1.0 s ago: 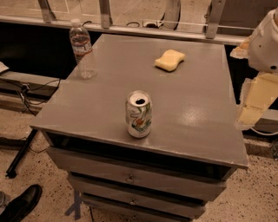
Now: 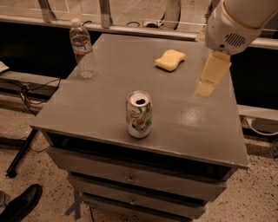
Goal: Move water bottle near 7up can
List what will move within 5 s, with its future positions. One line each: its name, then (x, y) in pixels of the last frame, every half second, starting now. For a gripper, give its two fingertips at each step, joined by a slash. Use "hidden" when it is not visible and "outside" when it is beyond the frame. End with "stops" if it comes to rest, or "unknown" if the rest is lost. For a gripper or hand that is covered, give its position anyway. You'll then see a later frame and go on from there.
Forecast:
clear plastic water bottle: (83, 50) (83, 50) (83, 50) (83, 50) (83, 50) (83, 50) (83, 50) (83, 50) (83, 49) (107, 44) (131, 40)
robot gripper: (200, 98)/(197, 39) (169, 85)/(173, 29) (155, 77)/(165, 23) (143, 70)/(158, 19) (119, 53)/(142, 11) (100, 56)/(123, 23) (83, 58)/(106, 26) (73, 56)/(93, 30) (69, 51)/(81, 37) (93, 46)/(105, 32) (117, 41)/(129, 26)

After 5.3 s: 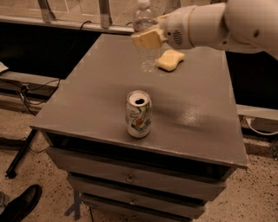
clear plastic water bottle: (146, 37) (176, 53) (197, 68) (192, 82) (175, 86) (173, 90) (170, 93) stops
robot gripper: (133, 38)/(145, 23) (162, 55)/(173, 39) (183, 71)/(193, 54) (179, 85)/(189, 68) (164, 91)/(172, 72) (161, 94)/(171, 74) (159, 98)/(169, 76) (158, 100)/(168, 77) (162, 108)/(170, 75) (175, 119)/(179, 71) (200, 124)/(206, 66)

